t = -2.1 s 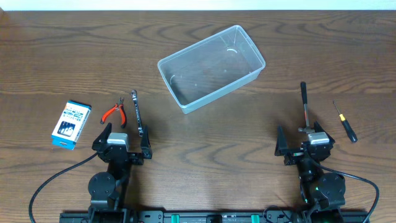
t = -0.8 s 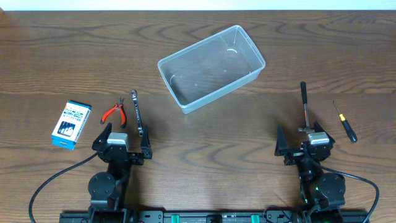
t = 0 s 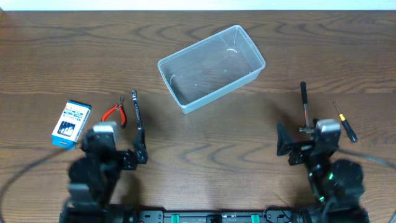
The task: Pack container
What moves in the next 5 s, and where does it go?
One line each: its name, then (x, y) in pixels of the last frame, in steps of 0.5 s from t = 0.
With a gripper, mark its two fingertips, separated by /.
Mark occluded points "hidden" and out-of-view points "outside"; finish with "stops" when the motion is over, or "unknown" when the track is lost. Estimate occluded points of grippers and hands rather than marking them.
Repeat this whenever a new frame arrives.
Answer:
robot's left gripper: (106, 127)/(141, 128) (101, 106)/(138, 104) (155, 98)/(156, 98) (194, 105)/(195, 106) (197, 108)/(197, 108) (195, 104)/(196, 104) (187, 97)/(188, 97) (182, 93)/(182, 94) (176, 94)/(180, 95) (103, 101)/(141, 101) (112, 106)/(144, 102)
robot's right gripper: (278, 123)/(312, 118) (276, 88)/(306, 81) (267, 42)/(267, 42) (254, 60)/(254, 60) (254, 64)/(254, 64) (252, 80)/(252, 80) (251, 86)/(251, 86) (245, 90)/(245, 90) (244, 73)/(245, 73) (280, 42)/(318, 36) (310, 56)/(348, 60)

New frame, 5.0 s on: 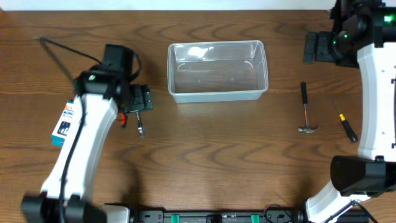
robot's left gripper: (112, 106)/(144, 102) (132, 110)/(160, 108) (130, 111)/(157, 107) (133, 116)/(159, 112) (131, 117)/(157, 113) (135, 117)/(152, 115) (140, 117)/(146, 116) (142, 117)/(144, 116) (142, 118)/(143, 118) (162, 64)/(163, 65) (212, 61)/(212, 62)
robot's right gripper: (310, 56)/(348, 60) (331, 54)/(370, 62) stops

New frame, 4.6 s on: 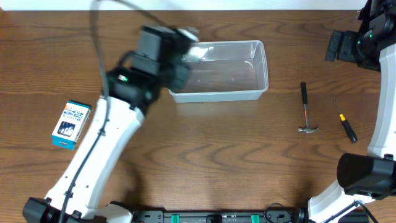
clear plastic container: (218, 71) (218, 71) (218, 71) (218, 73) (218, 73) (218, 73) (218, 77) (218, 83) stops
silver wrench: hidden hidden hidden (209, 65) hidden hidden (207, 71) (207, 73) stops
robot's left gripper: (183, 62)/(183, 63) (211, 65)/(211, 66) (207, 80)/(207, 82) (206, 78)/(208, 86) (209, 65)/(212, 74) (214, 81)/(216, 87) (212, 88)/(213, 95) (205, 101)/(207, 107) (204, 93)/(207, 99) (175, 73)/(180, 76) (148, 78)/(148, 79)
robot's right gripper: (331, 54)/(370, 63) (330, 55)/(370, 63) (330, 55)/(369, 63) (330, 54)/(369, 62) (330, 54)/(369, 62) (330, 54)/(369, 62) (330, 54)/(369, 62) (330, 54)/(369, 62) (325, 53)/(358, 59) (308, 54)/(308, 54) (262, 79)/(262, 79)

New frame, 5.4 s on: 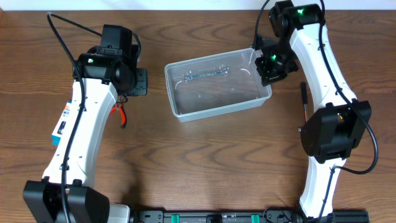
clear plastic container: (218, 84) (218, 85) (218, 88) (217, 91) stops
robot's left gripper: (134, 85)/(135, 85) (134, 86)/(135, 86) (134, 86)/(135, 86) (134, 86)/(135, 86) (134, 86)/(135, 86) (128, 84)/(129, 84) (92, 99)/(114, 97) (114, 121)/(133, 119) (118, 122)/(136, 120) (116, 119)/(135, 117) (117, 117)/(132, 114)
robot's right gripper: (264, 85)/(264, 85) (262, 95)/(262, 95) (262, 103)/(262, 103) (256, 111)/(256, 111) (256, 115)/(256, 115) (245, 80)/(252, 78) (267, 39)/(301, 30) (274, 37)/(308, 30) (274, 37)/(308, 30) (278, 35)/(313, 28) (340, 32)/(379, 38)

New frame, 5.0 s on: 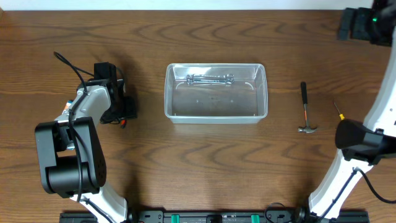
red-handled pliers: (115, 113) (115, 113) (117, 110) hidden hidden hidden (205, 98) stops
robot's left gripper: (118, 116)/(131, 114) (123, 116)/(124, 116) (127, 111)/(128, 111) (188, 81)/(189, 82) (202, 93)/(202, 94) (198, 95)/(203, 105) (163, 61)/(174, 75) (41, 97)/(65, 98) (56, 114)/(83, 116) (47, 114)/(76, 119) (52, 118)/(80, 124)

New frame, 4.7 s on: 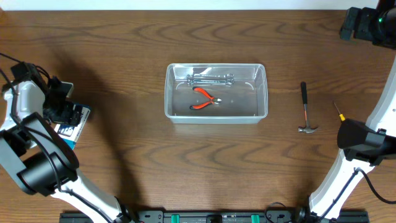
blue and white box: (71, 125) (71, 125) (71, 125) (71, 125) (71, 125) (71, 125) (71, 125) (72, 114) (156, 90) (197, 93) (200, 100)
robot's left gripper: (51, 118)/(79, 123) (52, 118)/(80, 123) (53, 117)/(80, 123) (56, 118)/(83, 123) (58, 117)/(84, 122) (62, 120)/(87, 125) (66, 120)/(83, 124) (65, 113)/(84, 116) (147, 54)/(162, 71) (200, 75)/(207, 93) (197, 87)/(204, 103)

